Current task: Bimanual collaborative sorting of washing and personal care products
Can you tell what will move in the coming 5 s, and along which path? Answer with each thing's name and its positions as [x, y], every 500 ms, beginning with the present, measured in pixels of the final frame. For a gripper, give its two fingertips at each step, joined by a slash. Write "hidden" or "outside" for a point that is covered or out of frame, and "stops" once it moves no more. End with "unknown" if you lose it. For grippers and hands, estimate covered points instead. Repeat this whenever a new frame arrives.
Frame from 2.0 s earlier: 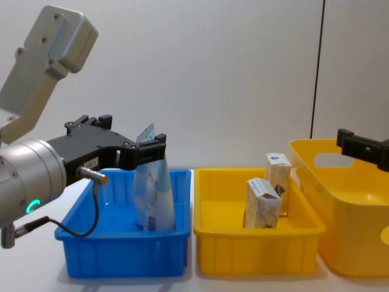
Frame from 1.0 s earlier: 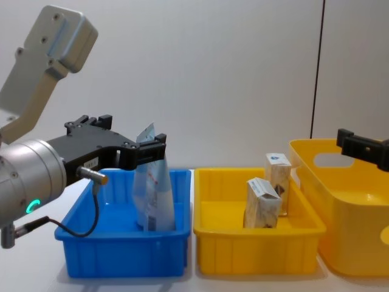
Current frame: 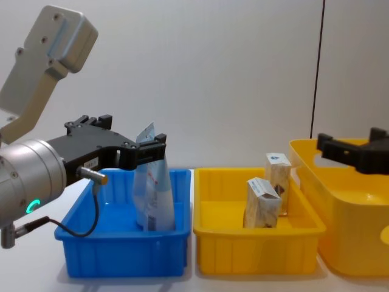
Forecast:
white soap box: [262, 210] [262, 210] [262, 210] [262, 210] [262, 210] [262, 210] [262, 210] [262, 210] [261, 210] [258, 208] [254, 200]
right gripper: [320, 142]/[373, 135] [275, 146]/[324, 140] [248, 149]/[295, 144] [247, 159]/[290, 153] [248, 176]/[290, 169] [245, 195]/[286, 186] [241, 203]/[281, 193] [236, 208]/[276, 196] [239, 208]/[272, 198] [247, 203]/[262, 198] [245, 192]/[260, 187]

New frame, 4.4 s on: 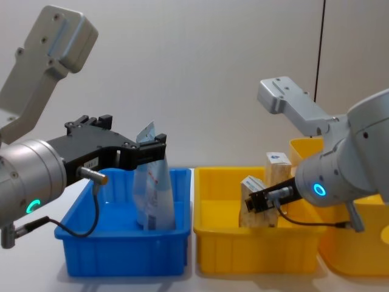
white soap box: [258, 209] [255, 201] [251, 193] [256, 153] [277, 105] [339, 108] [388, 109] [388, 104] [388, 168] hidden hidden
left gripper: [108, 121]/[162, 142] [108, 121]/[162, 142] [108, 121]/[162, 142] [108, 121]/[162, 142] [108, 121]/[162, 142] [108, 121]/[162, 142] [108, 121]/[162, 142] [108, 121]/[162, 142] [108, 121]/[162, 142] [108, 121]/[162, 142] [111, 134]/[165, 151]
right gripper: [247, 204]/[262, 199] [245, 194]/[260, 188] [243, 183]/[258, 178] [250, 144]/[265, 140] [273, 98]/[287, 95] [337, 98]/[344, 96] [388, 98]/[388, 96] [388, 93]/[388, 90] [384, 90]/[388, 87] [374, 91]/[388, 88] [373, 91]/[388, 88]

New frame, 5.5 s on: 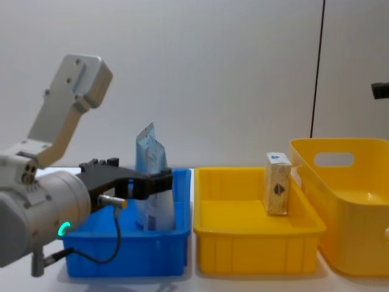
light blue and white tube: [159, 192] [159, 192] [159, 192] [160, 192] [162, 191] [164, 190] [166, 184] [171, 129] [199, 81] [232, 37] [255, 10]
left gripper: [114, 164]/[169, 176] [124, 168]/[178, 181] [134, 172]/[186, 185] [143, 175]/[187, 186] [151, 177]/[181, 185] [160, 180]/[176, 183] [162, 173]/[176, 176] [166, 116]/[180, 118] [191, 68]/[205, 69] [222, 26]/[235, 26] [244, 0]/[257, 0]
right gripper: [373, 91]/[388, 88] [373, 91]/[388, 88] [373, 91]/[388, 88] [373, 91]/[388, 88] [373, 91]/[388, 88] [373, 91]/[388, 88] [373, 91]/[388, 88] [373, 91]/[388, 88] [349, 87]/[372, 78] [318, 83]/[352, 66] [284, 77]/[321, 55]

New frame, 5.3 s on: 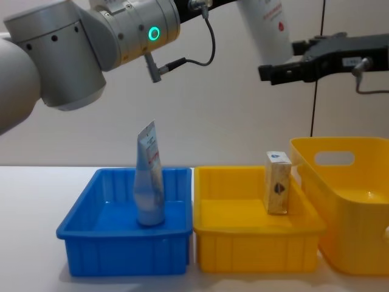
light blue and white tube: [261, 9] [251, 15] [243, 20] [236, 25] [230, 29] [231, 28] [231, 26] [262, 32] [301, 38] [373, 44] [381, 62]
left gripper: [249, 0]/[261, 0] [251, 0]/[264, 0] [249, 0]/[261, 0] [239, 0]/[252, 0] [229, 0]/[242, 0] [218, 2]/[248, 1] [208, 5]/[254, 1] stops
right gripper: [261, 73]/[294, 49] [228, 61]/[260, 34] [218, 50]/[249, 24] [218, 44]/[240, 26] [217, 38]/[231, 29] [219, 35]/[233, 27] [221, 32]/[234, 24] [255, 38]/[268, 30] [297, 47]/[310, 38] [368, 52]/[382, 44] [376, 70]/[388, 62]

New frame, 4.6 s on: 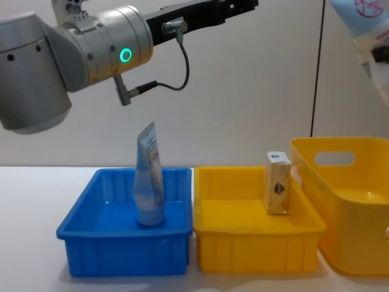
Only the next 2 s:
light blue and white tube: [378, 46] [382, 66] [358, 82] [356, 138] [353, 194]
right gripper: [373, 54]/[387, 47] [377, 74]/[388, 66] [353, 88]/[367, 81] [343, 93]/[370, 81] [334, 98]/[374, 82]

